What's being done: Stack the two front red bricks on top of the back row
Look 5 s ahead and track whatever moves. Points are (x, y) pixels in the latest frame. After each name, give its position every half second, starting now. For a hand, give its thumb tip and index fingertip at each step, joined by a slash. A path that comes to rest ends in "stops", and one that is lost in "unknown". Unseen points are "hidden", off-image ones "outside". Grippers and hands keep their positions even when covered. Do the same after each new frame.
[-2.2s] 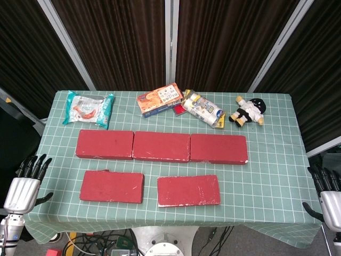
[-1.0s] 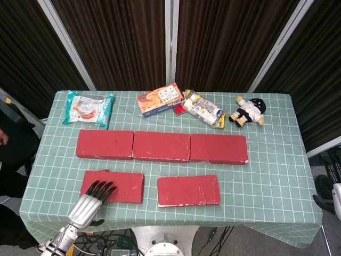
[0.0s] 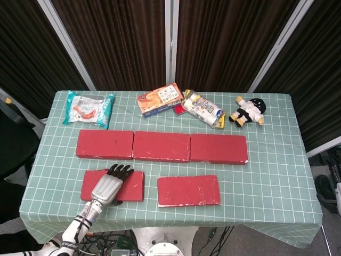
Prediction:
red brick: (112, 186) (112, 185) (114, 180) (118, 159) (124, 146) (124, 142) stops
left robot hand: (122, 202)/(134, 170) (122, 202)/(134, 169) (123, 196)/(136, 163) (127, 176)/(139, 142) (133, 162)/(145, 130) (132, 158)/(145, 127) (132, 157)/(144, 126) (132, 158)/(144, 126) (132, 158)/(144, 127) (129, 160)/(142, 128) (122, 162)/(135, 129)

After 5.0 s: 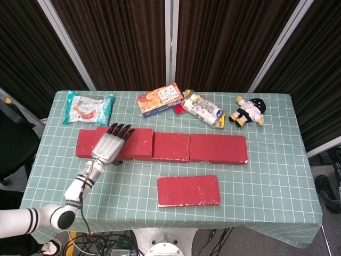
red brick with chipped white edge: (189, 191) (189, 191) (189, 191) (189, 191) (188, 191) (188, 188) (188, 177) (185, 151) (184, 146) (183, 145) (183, 144)
left robot hand: (122, 162)/(135, 129) (87, 178)/(96, 143) (75, 181)/(80, 145) (68, 183)/(70, 147) (66, 183)/(68, 147) (64, 184)/(67, 147) (63, 186)/(65, 149) (64, 189)/(66, 152) (67, 192)/(72, 156) stops
right robot hand: (321, 191)/(332, 157) (277, 206)/(270, 166) (238, 209)/(222, 174) (209, 209)/(189, 177) (200, 207)/(183, 175) (198, 204)/(183, 170) (197, 194)/(184, 159) (195, 168)/(181, 133) (193, 161)/(180, 128) (191, 159)/(179, 127) (191, 158)/(180, 126)

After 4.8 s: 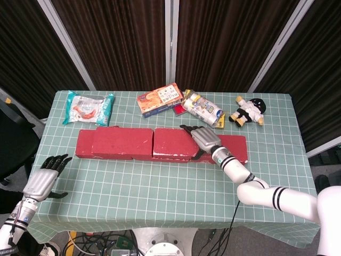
left robot hand: (67, 194)/(72, 157) (66, 193)/(70, 157) (68, 193)/(72, 157) (66, 193)/(70, 157) (65, 193)/(68, 157) (65, 193)/(69, 157) (66, 193)/(70, 157) (66, 193)/(70, 158) (67, 193)/(71, 157) (67, 193)/(71, 157) (60, 198)/(64, 162)
right robot hand: (191, 158)/(180, 126) (190, 158)/(179, 126) (190, 158)/(179, 126) (189, 159)/(178, 127) (187, 159)/(177, 127) (187, 159)/(176, 127) (189, 159)/(177, 128) (190, 159)/(178, 127) (193, 161)/(181, 127) (237, 166)/(229, 128) (283, 202)/(283, 163)

